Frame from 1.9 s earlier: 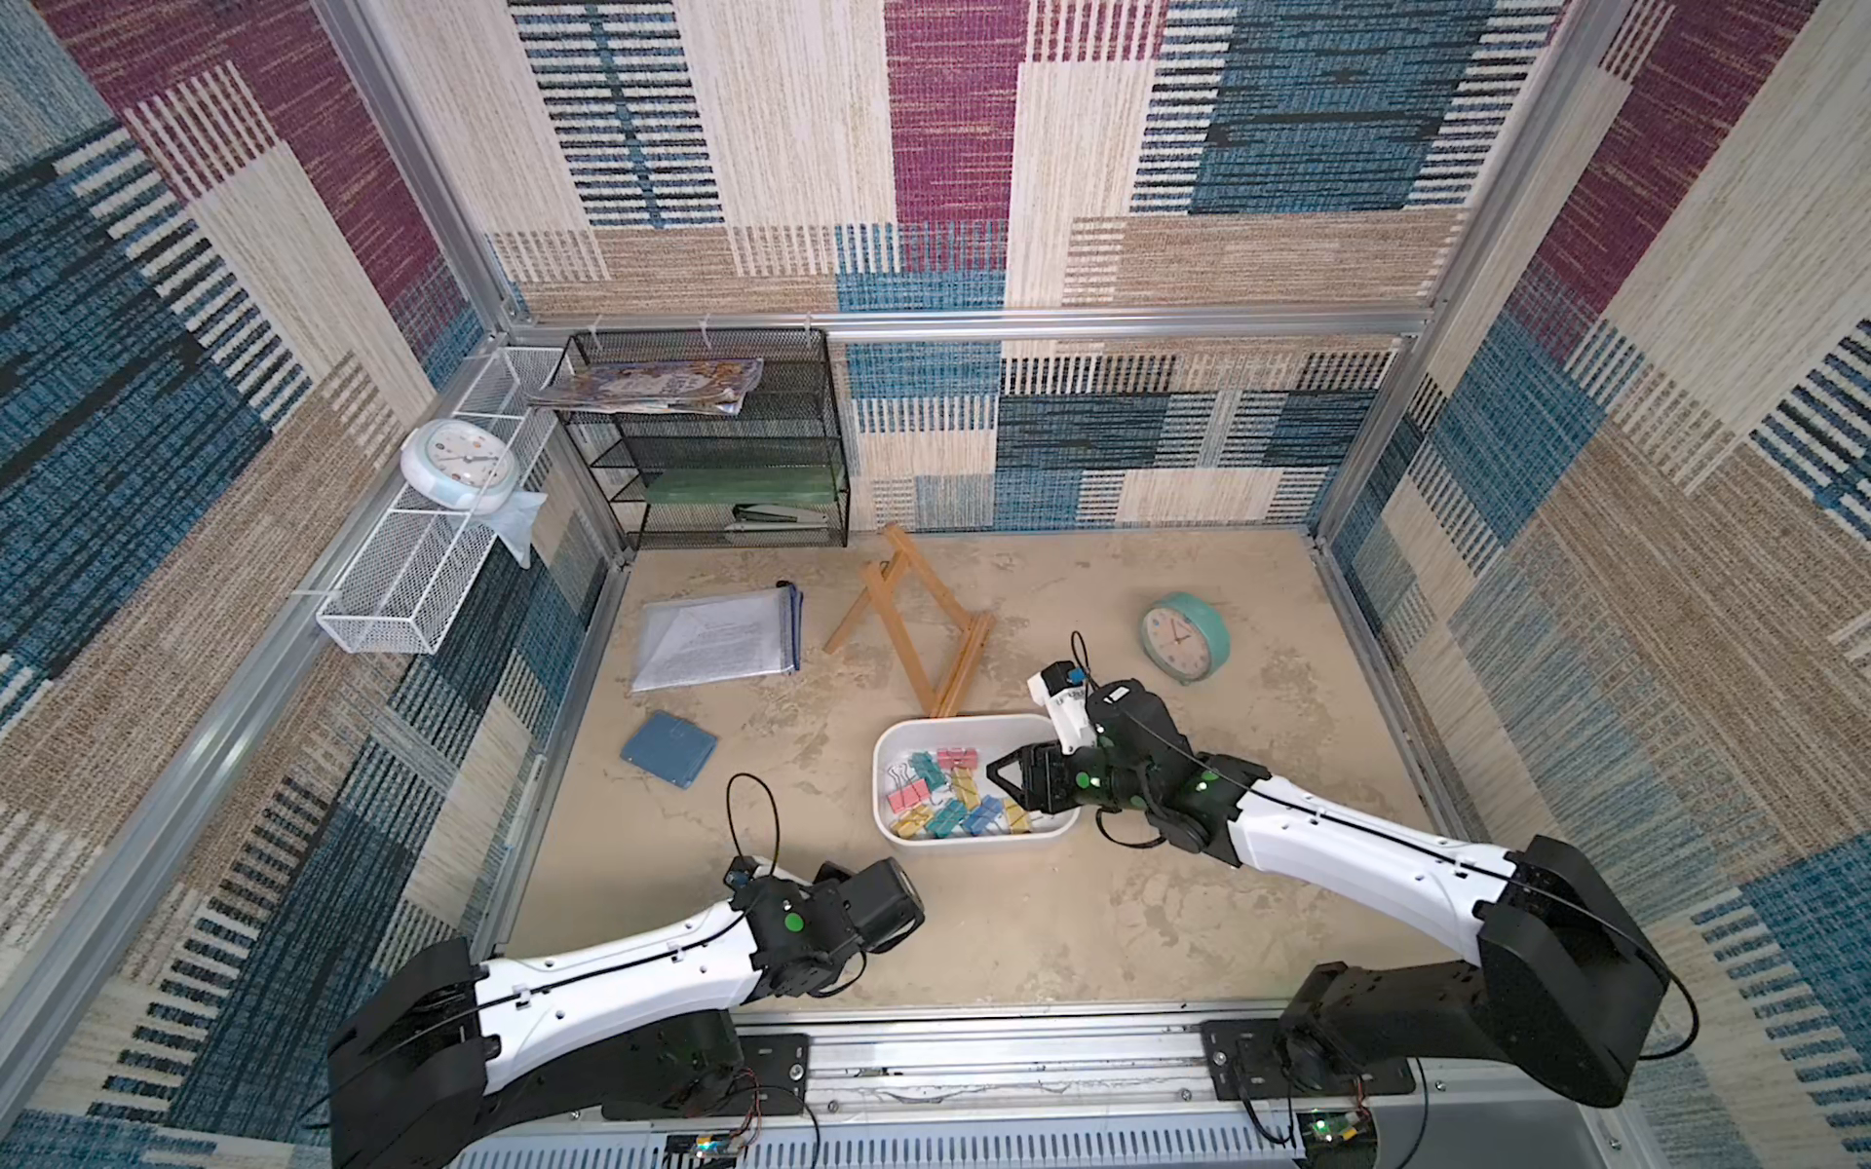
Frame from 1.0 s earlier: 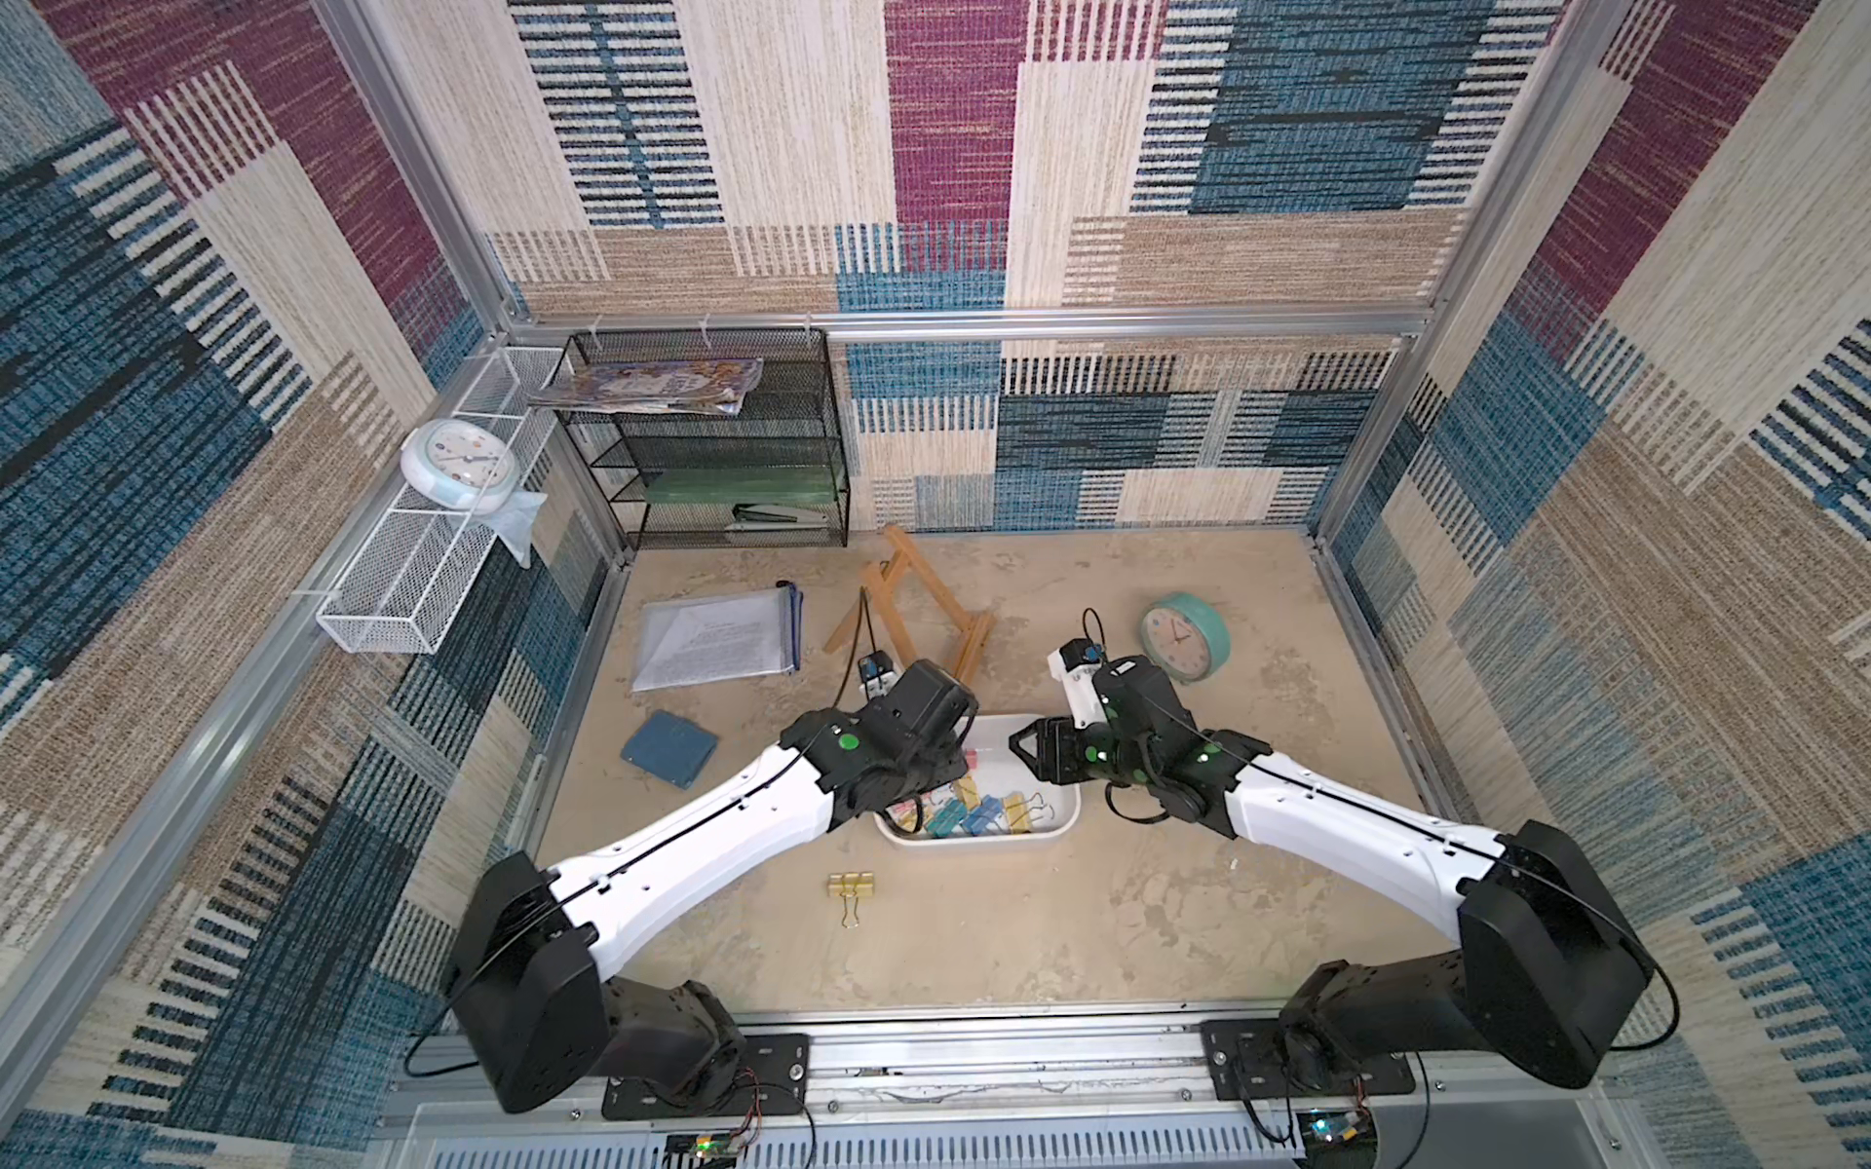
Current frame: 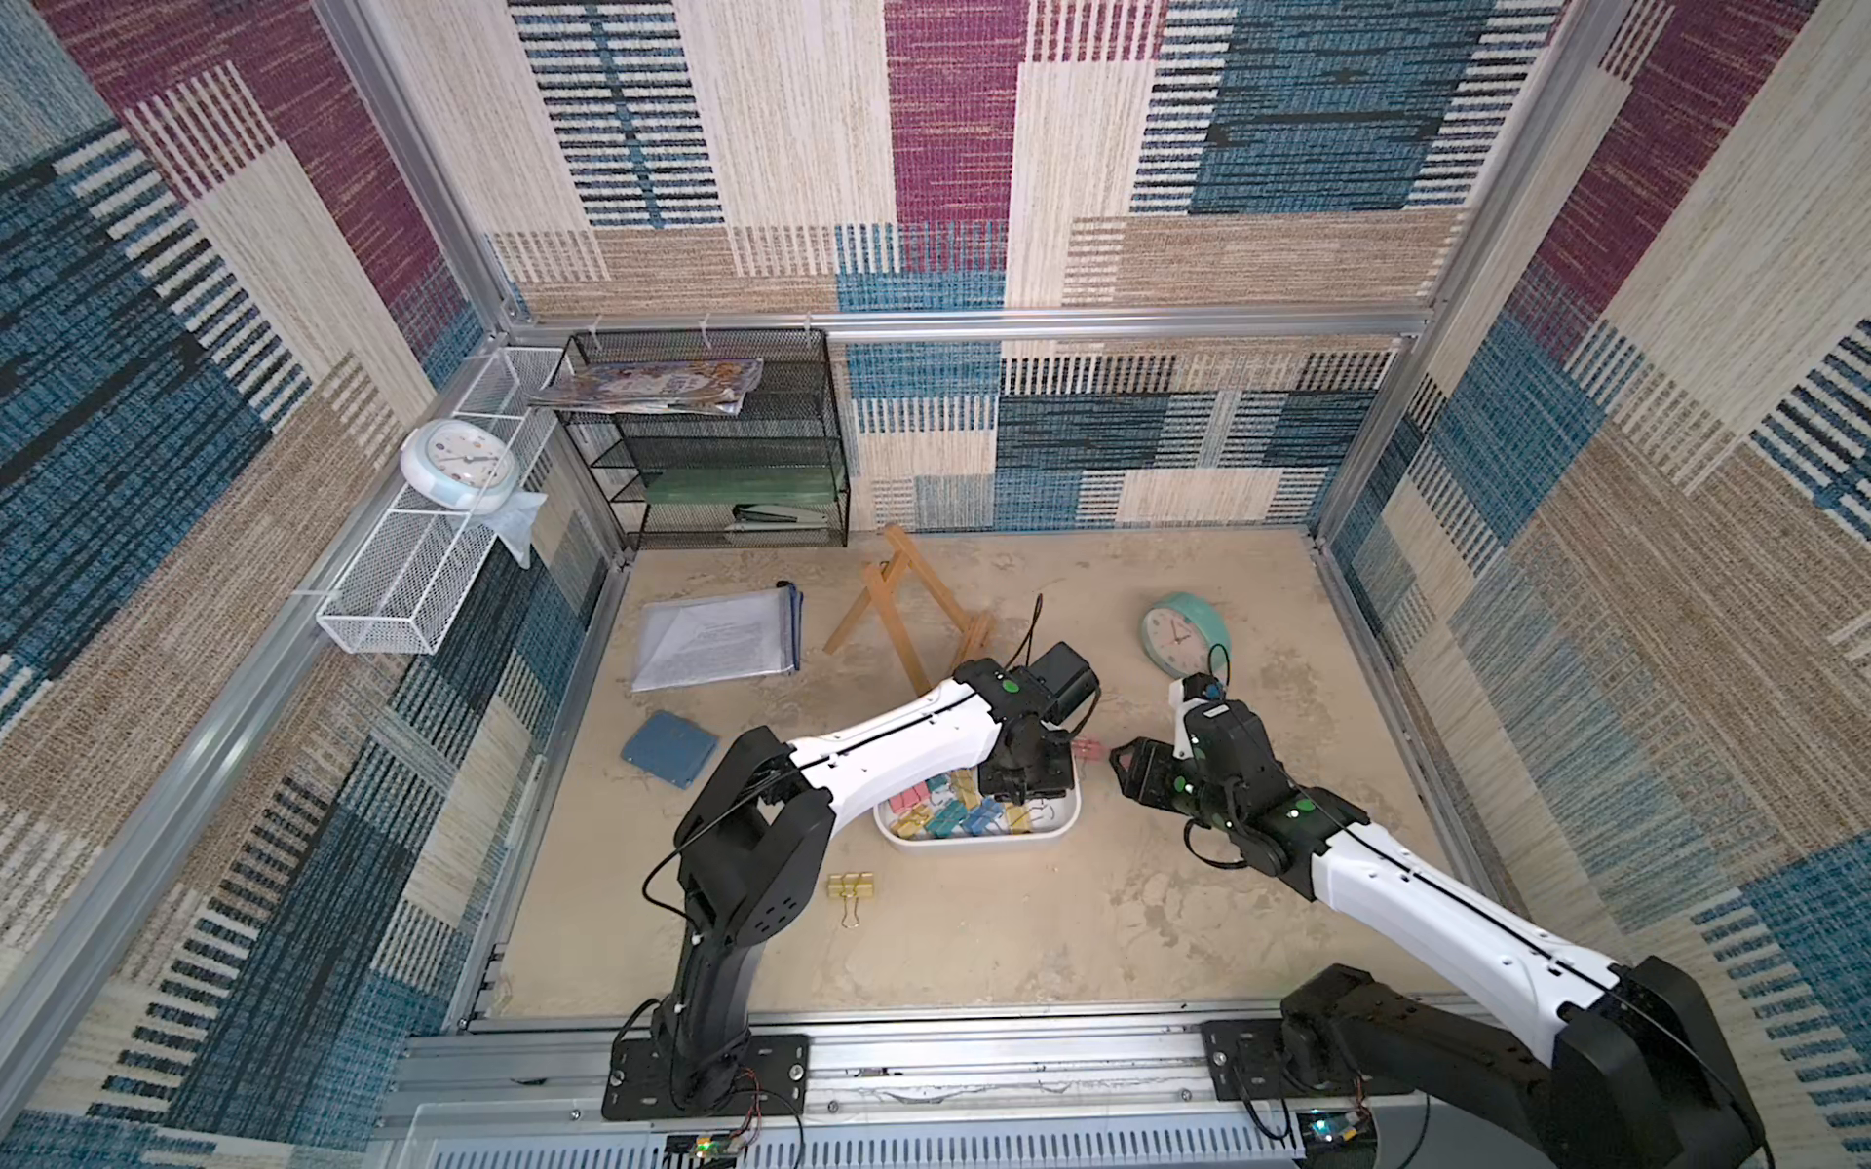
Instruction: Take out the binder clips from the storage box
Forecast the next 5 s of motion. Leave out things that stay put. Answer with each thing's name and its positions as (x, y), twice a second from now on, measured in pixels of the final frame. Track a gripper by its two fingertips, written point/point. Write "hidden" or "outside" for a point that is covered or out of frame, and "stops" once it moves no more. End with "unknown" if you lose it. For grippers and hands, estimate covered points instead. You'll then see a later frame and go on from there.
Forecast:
yellow binder clip: (1014, 815) (1014, 815) (1014, 815) (1014, 815) (1014, 815) (1026, 795) (1085, 757) (1128, 825) (1115, 825) stops
robot's left gripper: (1027, 793)/(1055, 791) (977, 781)/(1001, 778) (958, 779)/(981, 775) (957, 776)/(982, 771) (958, 773)/(984, 769) (958, 771)/(983, 766) (971, 769)/(1008, 761) (1005, 781)/(1060, 776) (991, 776)/(1053, 770) stops
robot's right gripper: (1113, 755)/(1149, 764) (1056, 754)/(1073, 754) (1023, 781)/(1040, 779) (1018, 799)/(1034, 795) (1023, 806)/(1032, 804) (1026, 781)/(1029, 781) (1094, 749)/(1096, 749) (1155, 817)/(1157, 820) (1138, 819)/(1139, 821) (1130, 820)/(1131, 824) (1120, 805)/(1124, 818)

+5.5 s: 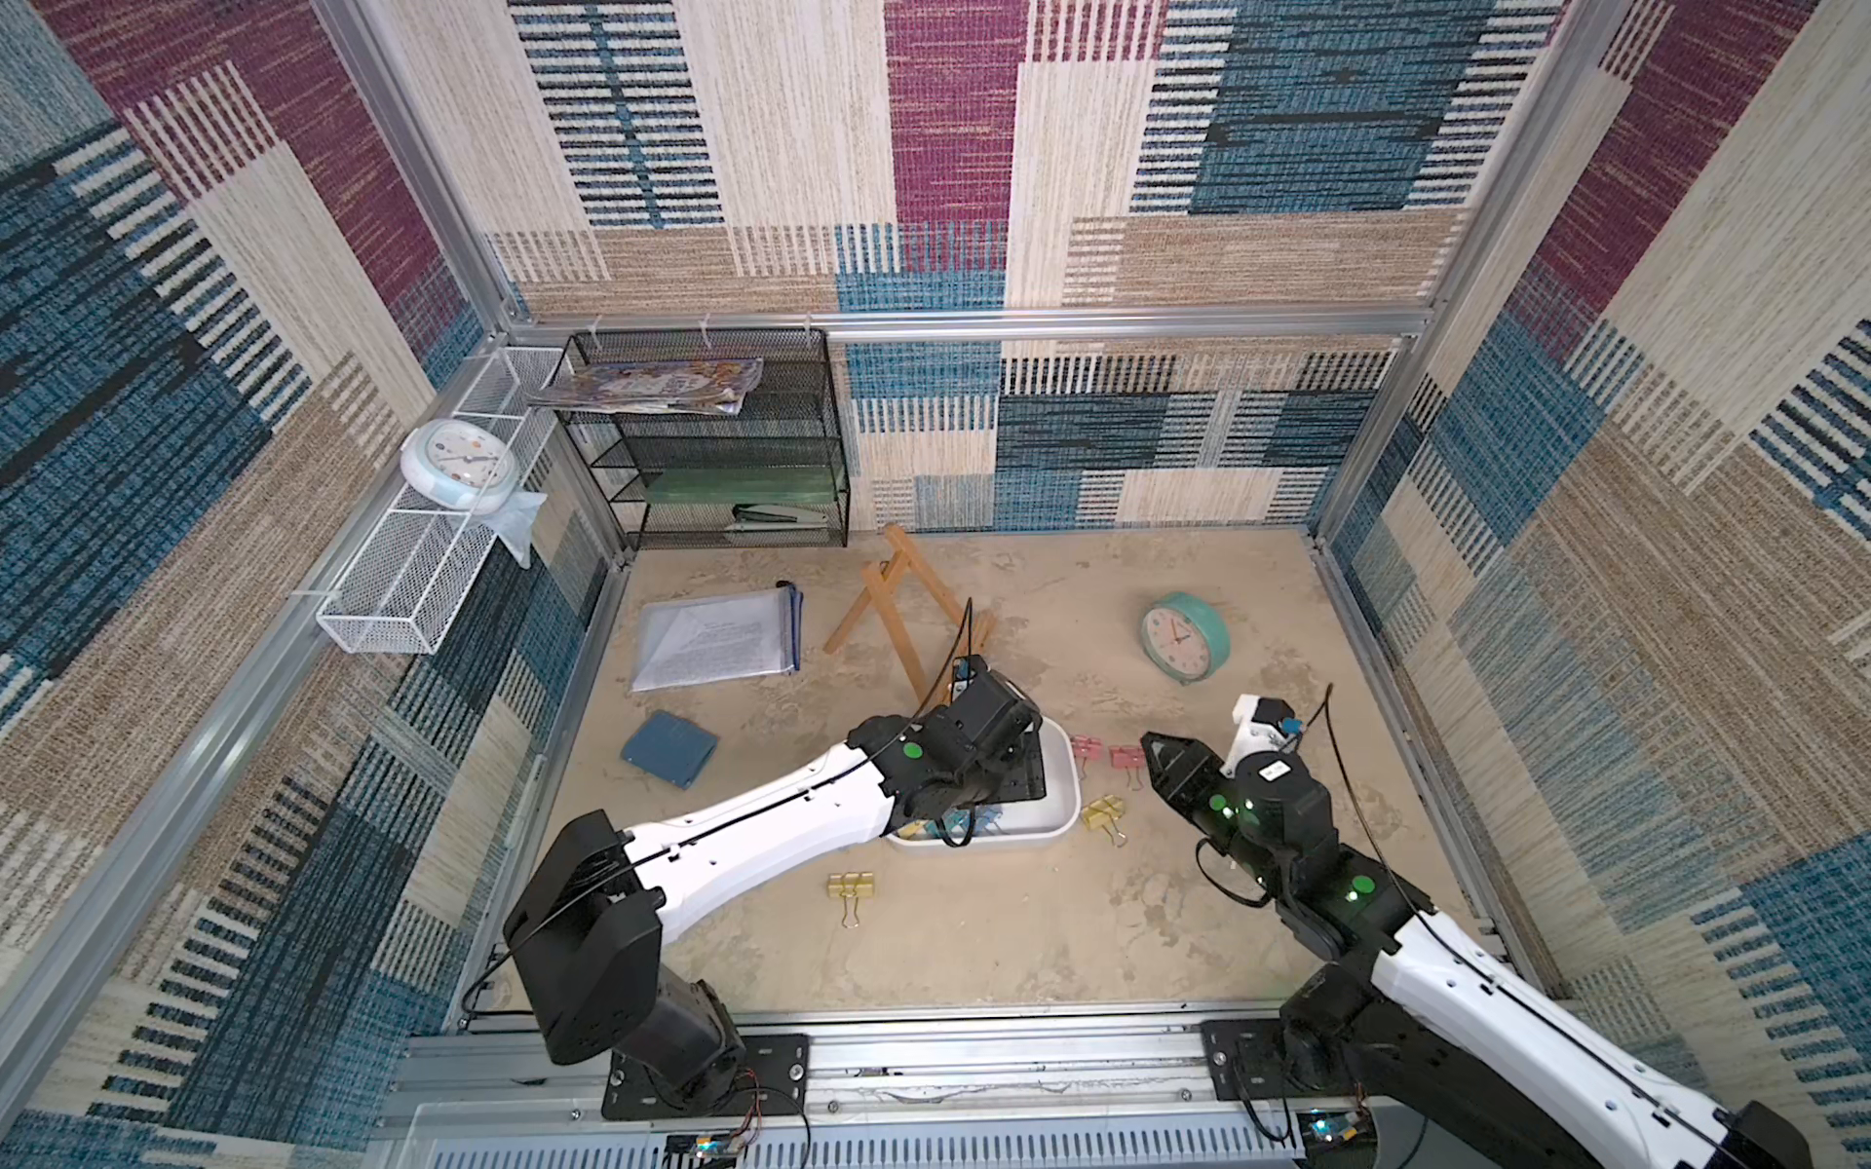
blue binder clip: (985, 812) (985, 812) (985, 812) (982, 812) (979, 792) (997, 766) (1080, 747) (1142, 773) (1163, 795) (1158, 806) (1152, 815)
robot's left gripper: (978, 772)/(1040, 765) (919, 781)/(976, 771) (897, 789)/(963, 773) (894, 787)/(959, 771) (892, 787)/(957, 771) (897, 786)/(963, 770) (950, 772)/(1019, 758) (1055, 785)/(1135, 787) (1070, 793)/(1151, 800) (1062, 792)/(1142, 800) (1046, 783)/(1128, 792)
robot's right gripper: (1144, 739)/(1160, 753) (1022, 761)/(1040, 761) (994, 801)/(1013, 800) (984, 817)/(994, 817) (987, 806)/(990, 805) (1006, 775)/(1009, 775) (1080, 749)/(1083, 749) (1154, 800)/(1156, 802) (1167, 810)/(1168, 812) (1161, 815)/(1162, 817) (1171, 788)/(1182, 800)

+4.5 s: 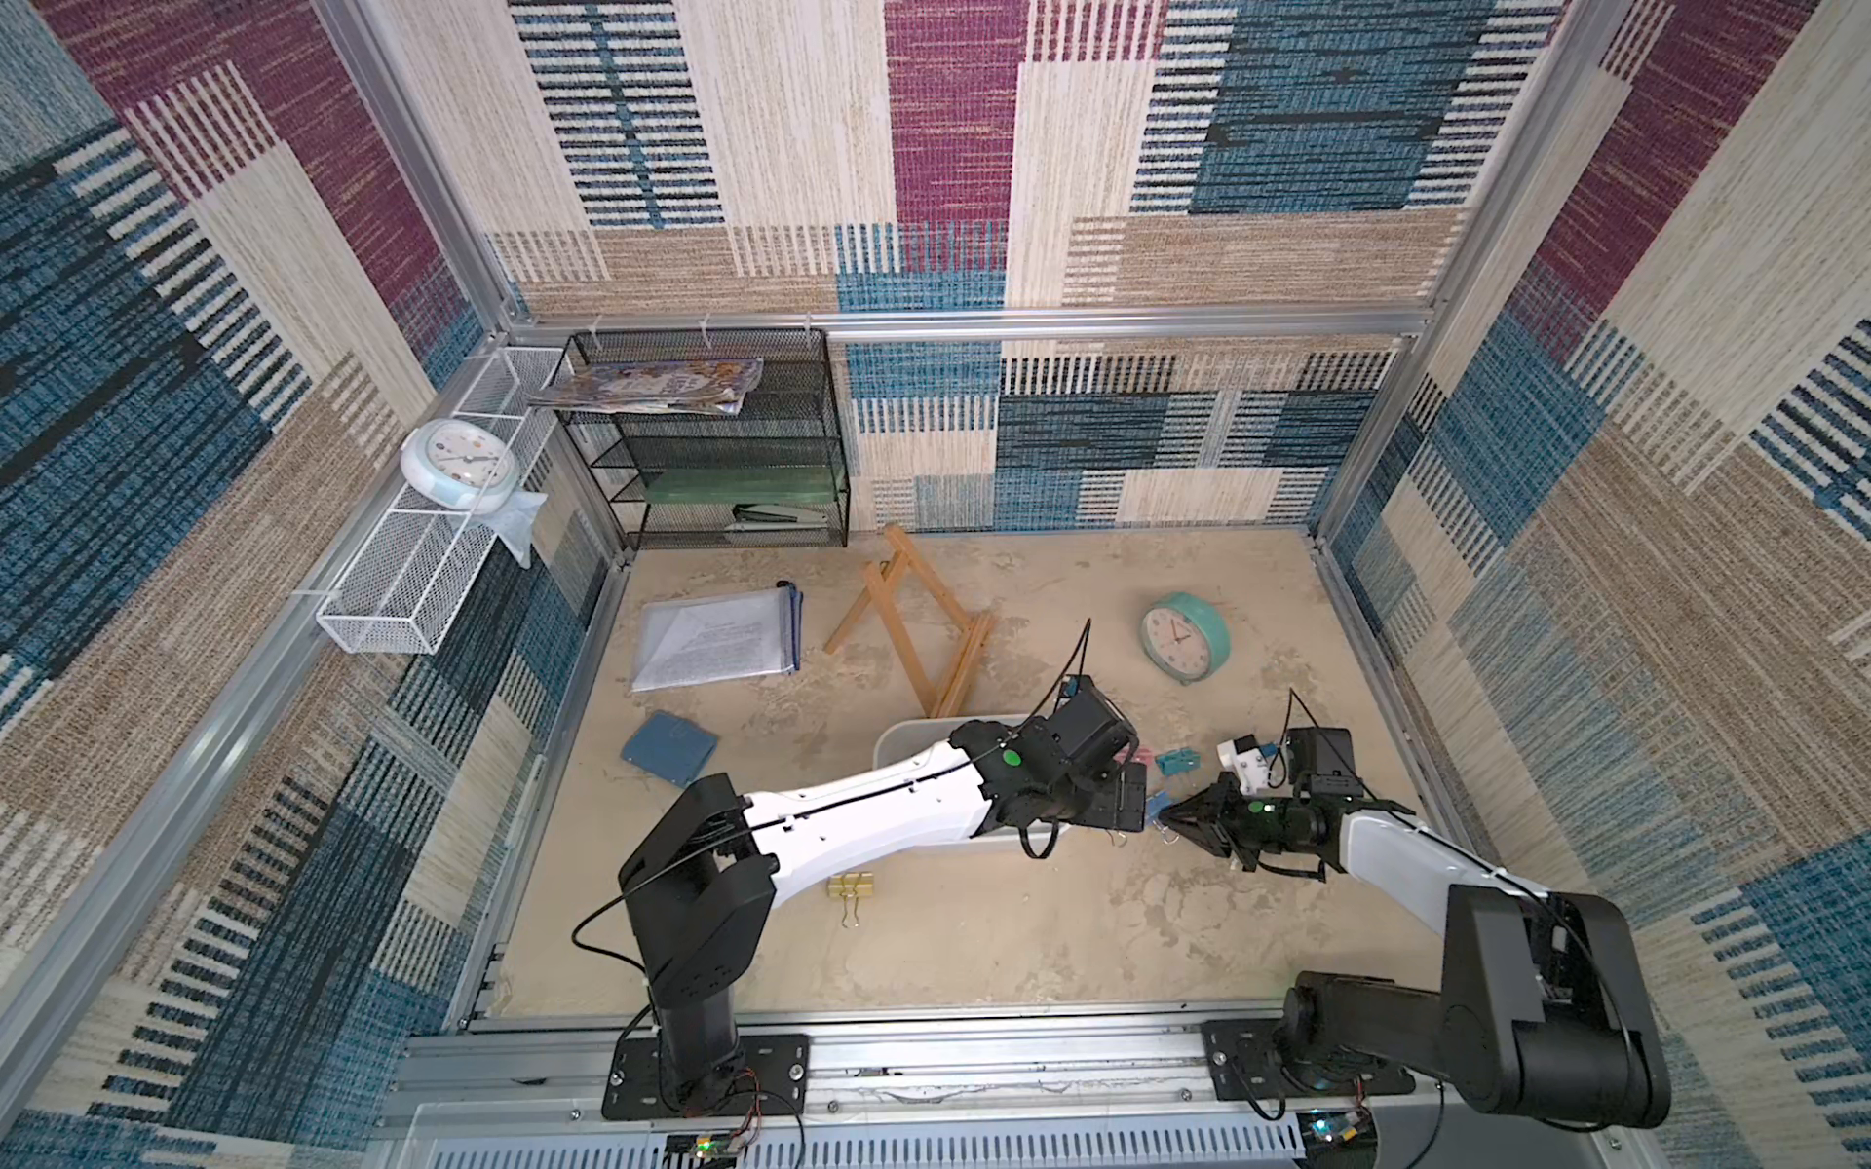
yellow binder clip: hidden hidden hidden (965, 789) (965, 789) (965, 789) (965, 789) (968, 792) (1006, 778) (995, 814) (972, 870)
robot's left gripper: (1062, 792)/(1142, 800) (1042, 781)/(1124, 790) (942, 768)/(1012, 763) (935, 785)/(979, 773) (939, 780)/(970, 771) (944, 786)/(968, 779) (950, 784)/(963, 781) (946, 781)/(963, 776) (968, 772)/(970, 771) (989, 783)/(992, 781) (1001, 767)/(1003, 765)
robot's right gripper: (1161, 815)/(1162, 817) (1172, 783)/(1184, 795) (1101, 746)/(1117, 751) (1031, 768)/(1053, 769) (1009, 776)/(1031, 777) (1005, 770)/(1030, 772) (1004, 764)/(1031, 765) (1004, 764)/(1031, 765) (1002, 762)/(1030, 762) (1013, 756)/(1043, 756) (1037, 733)/(1085, 733)

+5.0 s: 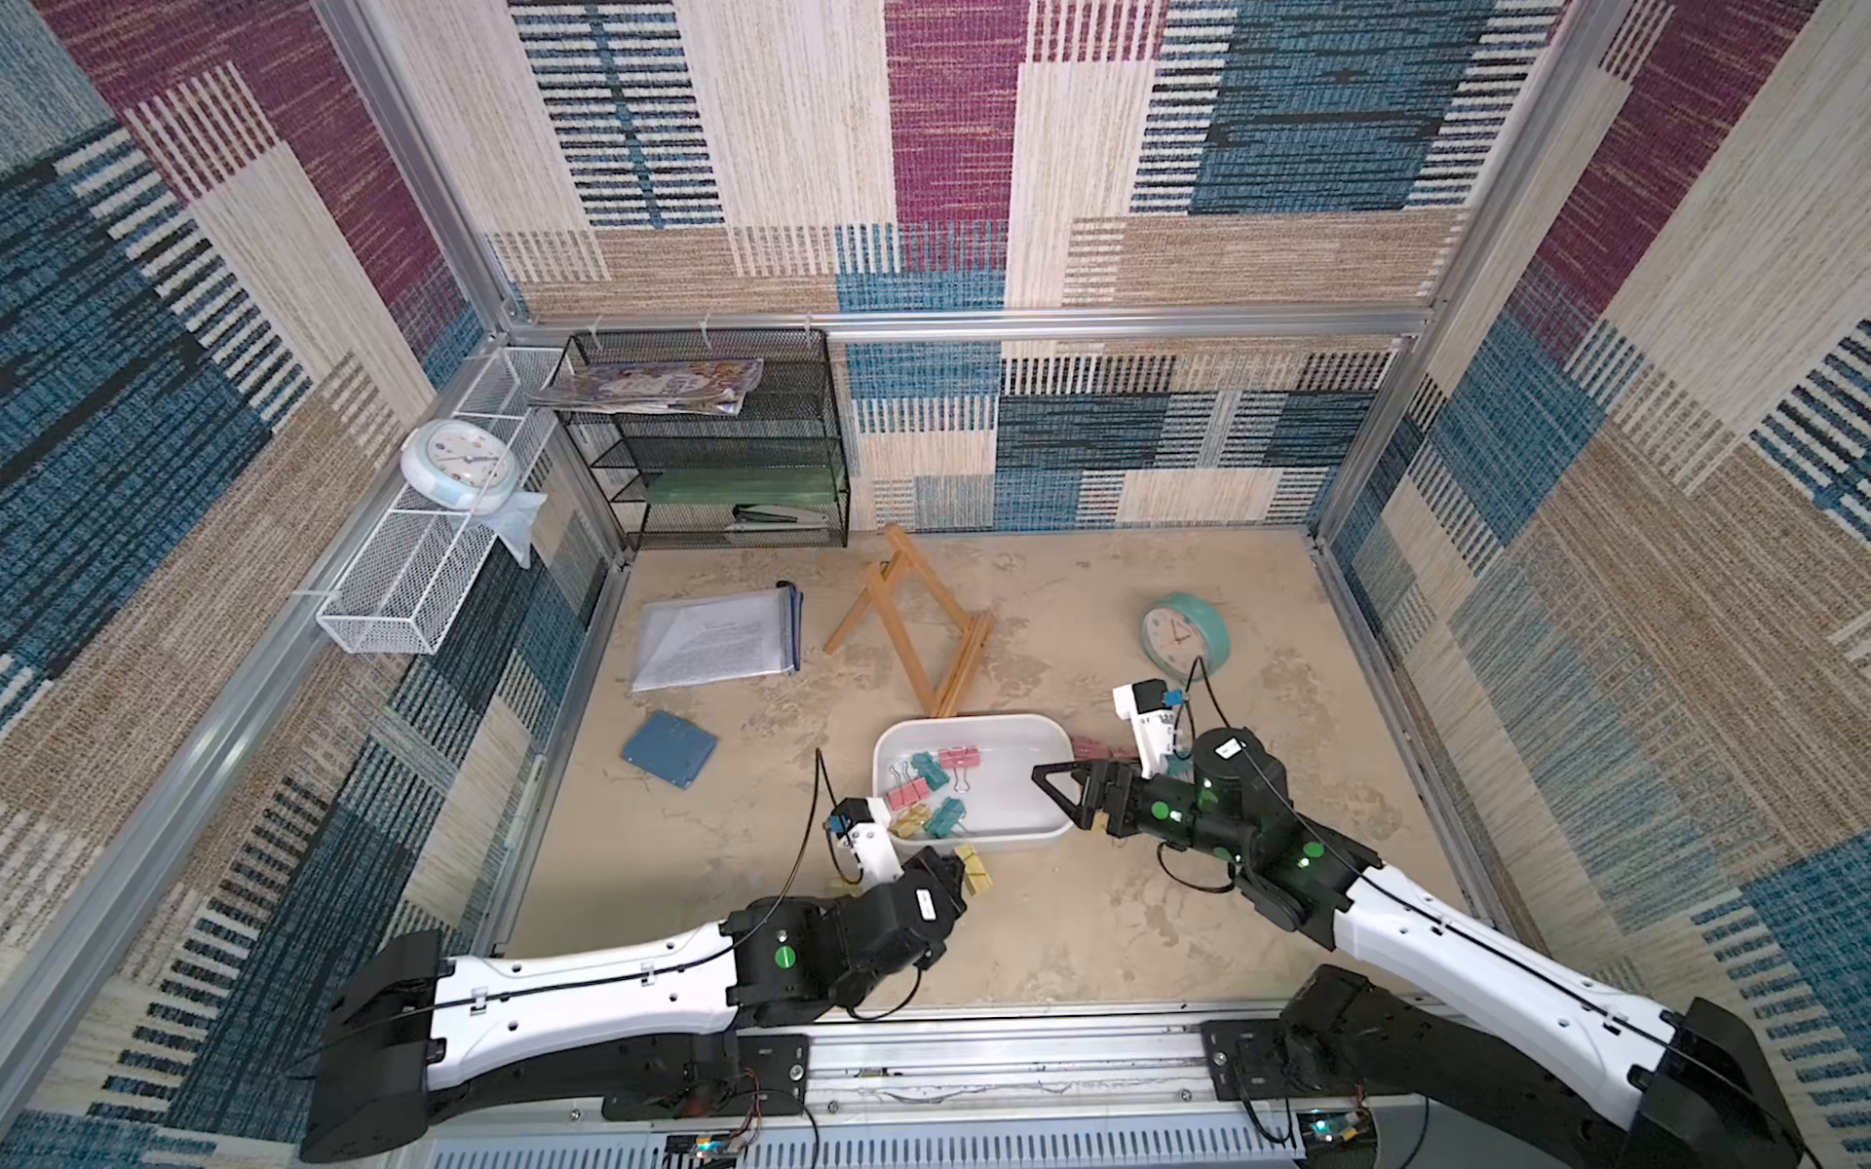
yellow binder clip: (973, 868) (944, 891) (898, 894) (898, 896) (908, 901) (918, 905) stops
robot's left gripper: (1002, 768)/(1004, 767) (972, 819)/(975, 817) (939, 893)/(941, 890) (891, 900)/(894, 897) (900, 907)/(903, 904) (911, 914)/(929, 889) (858, 885)/(892, 837) (888, 771)/(921, 750) (920, 775)/(936, 764) (947, 768)/(965, 754) (955, 775)/(969, 760)
robot's right gripper: (1037, 735)/(1081, 734) (1064, 726)/(1100, 734) (1024, 808)/(1063, 802) (1016, 818)/(1057, 809) (994, 825)/(1037, 811) (1011, 816)/(1058, 803) (1030, 791)/(1085, 773) (1003, 764)/(1054, 755) (989, 749)/(1039, 741) (999, 745)/(1052, 739) (1011, 748)/(1065, 743)

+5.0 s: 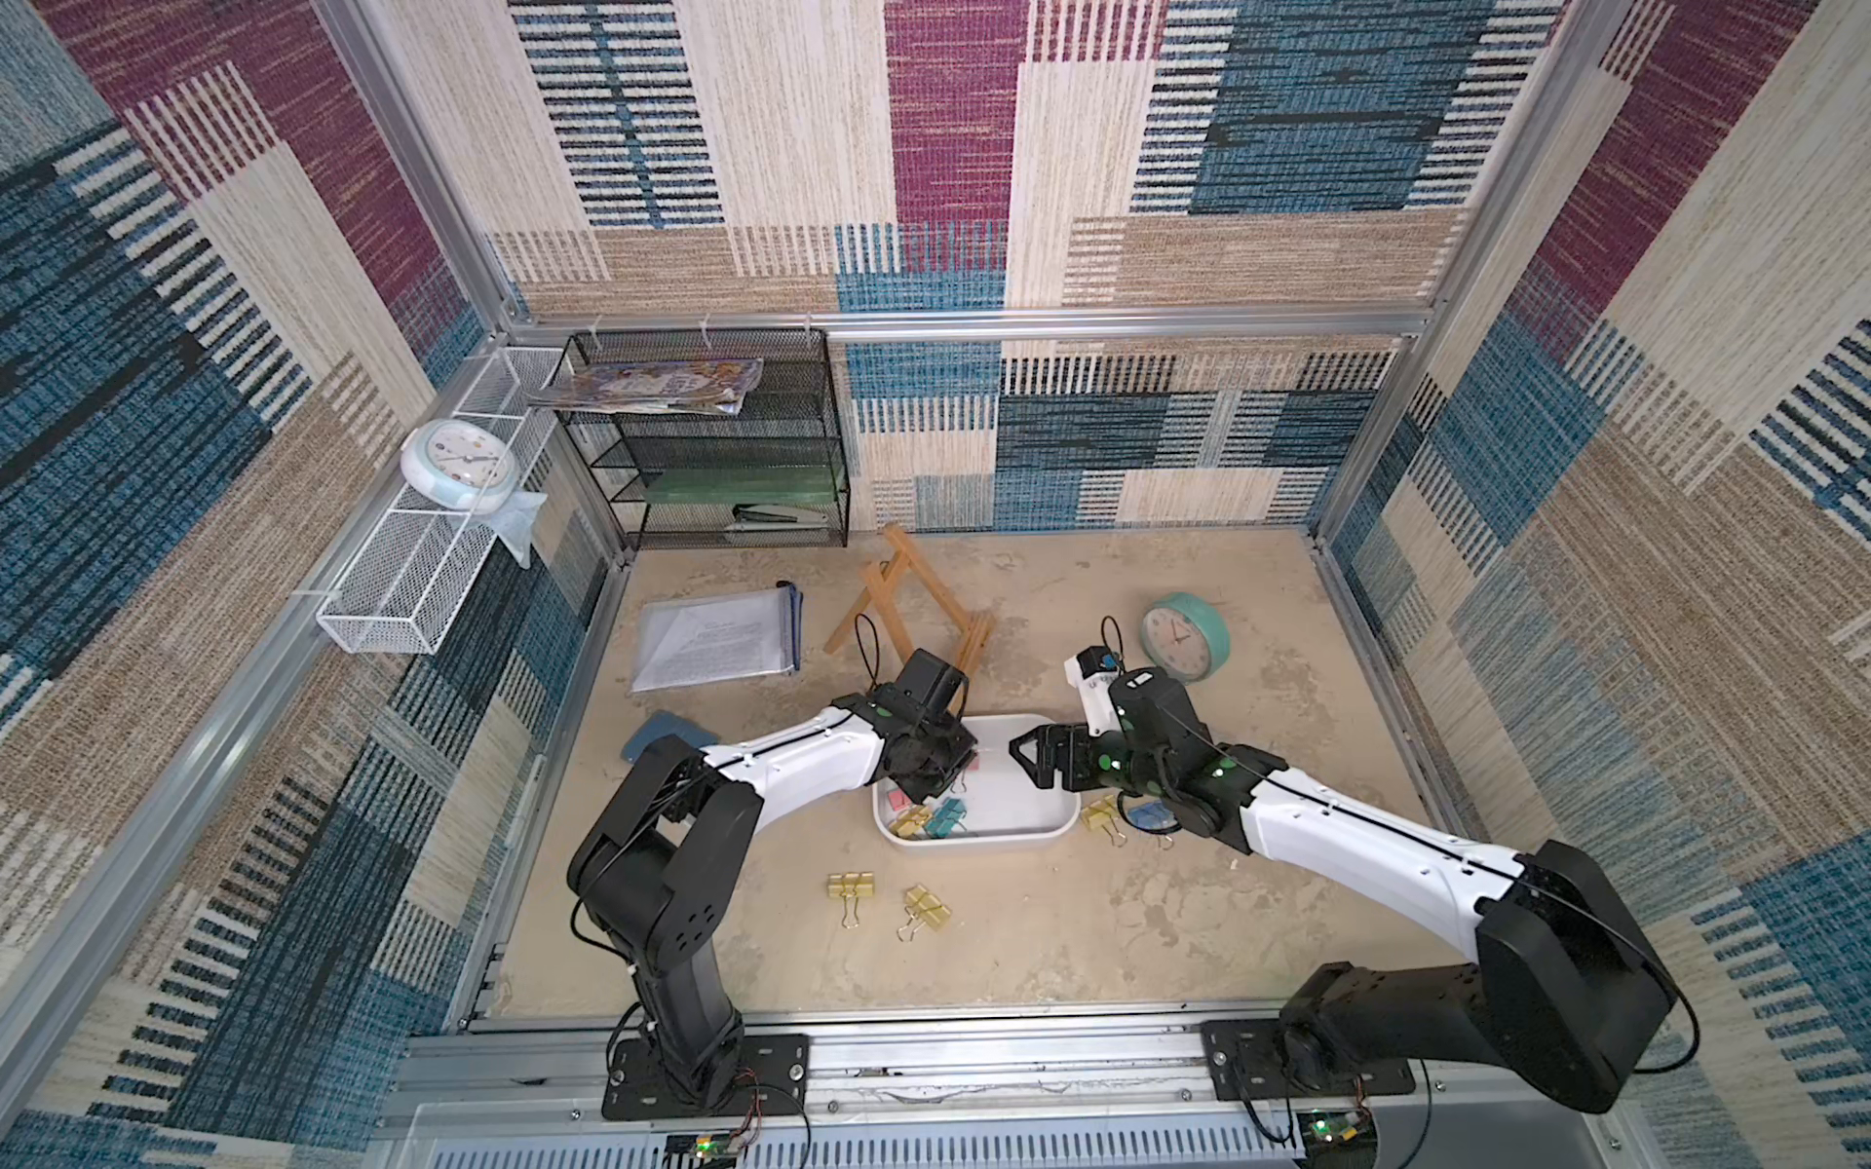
pink binder clip: (959, 763) (961, 765) (986, 750) (920, 739) (828, 769) (803, 800) (810, 801) hidden hidden hidden hidden
robot's left gripper: (955, 775)/(969, 760) (964, 763)/(966, 760) (992, 754)/(994, 751) (941, 729)/(943, 726) (816, 773)/(817, 769) (803, 806)/(804, 803) (801, 809)/(806, 789) (778, 799)/(788, 770) (837, 790)/(857, 766) stops
robot's right gripper: (1011, 748)/(1065, 743) (995, 765)/(1044, 758) (1001, 758)/(1051, 751) (989, 742)/(1032, 732) (918, 753)/(957, 738) (897, 767)/(935, 752) (903, 767)/(944, 750) (920, 764)/(949, 750) (911, 772)/(935, 757) (907, 771)/(928, 757) (925, 764)/(939, 754)

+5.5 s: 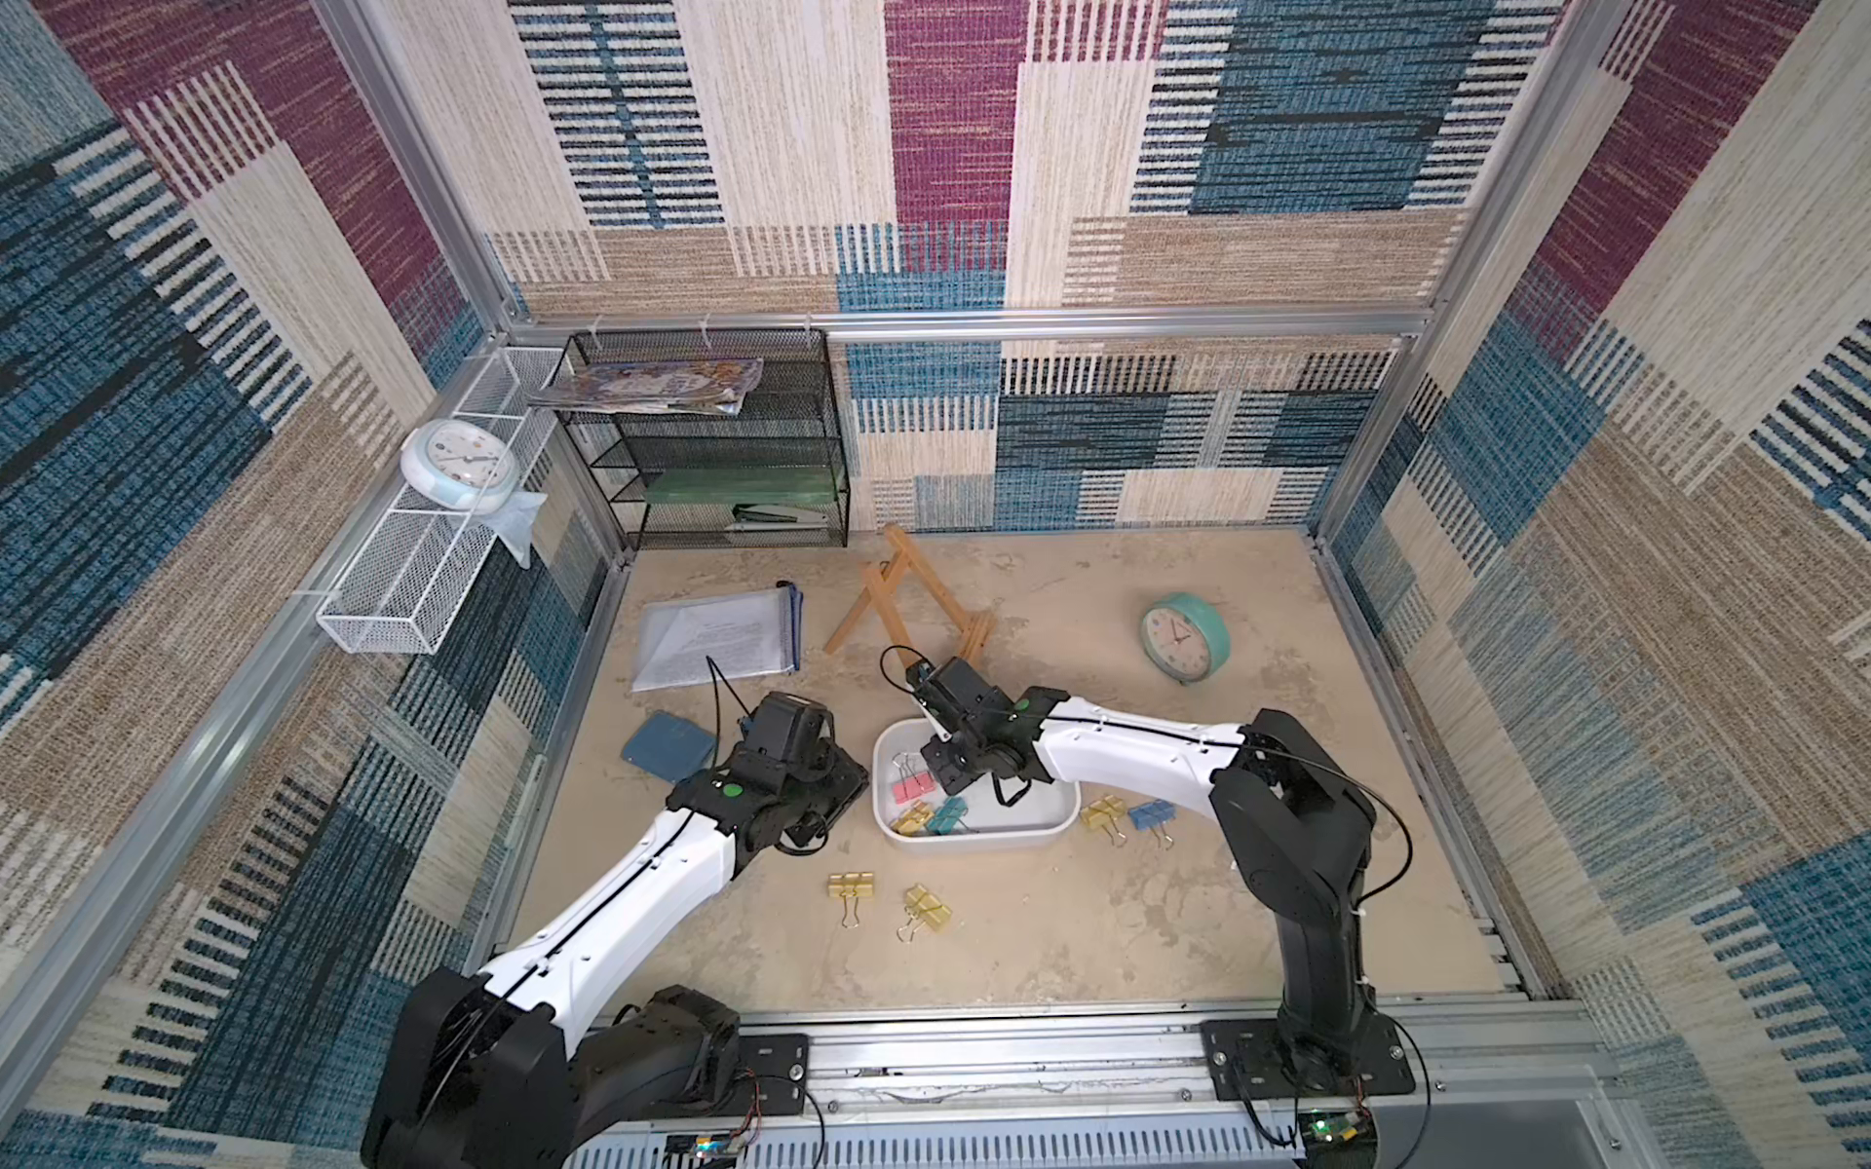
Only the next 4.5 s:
robot's left gripper: (846, 797)/(867, 773) (849, 792)/(870, 769) (878, 770)/(903, 747) (979, 760)/(1019, 744) (1005, 779)/(1052, 758) (1004, 779)/(1051, 758) (995, 774)/(1044, 753) (923, 765)/(967, 743) (849, 793)/(904, 755) (836, 803)/(892, 762)
robot's right gripper: (946, 755)/(954, 749) (965, 745)/(968, 743) (1003, 714)/(1006, 712) (1107, 667)/(1110, 665) (1105, 691)/(1107, 688) (1092, 678)/(1094, 676) (1087, 663)/(1095, 651) (1010, 681)/(1017, 676) (925, 757)/(938, 747) (905, 762)/(920, 749)

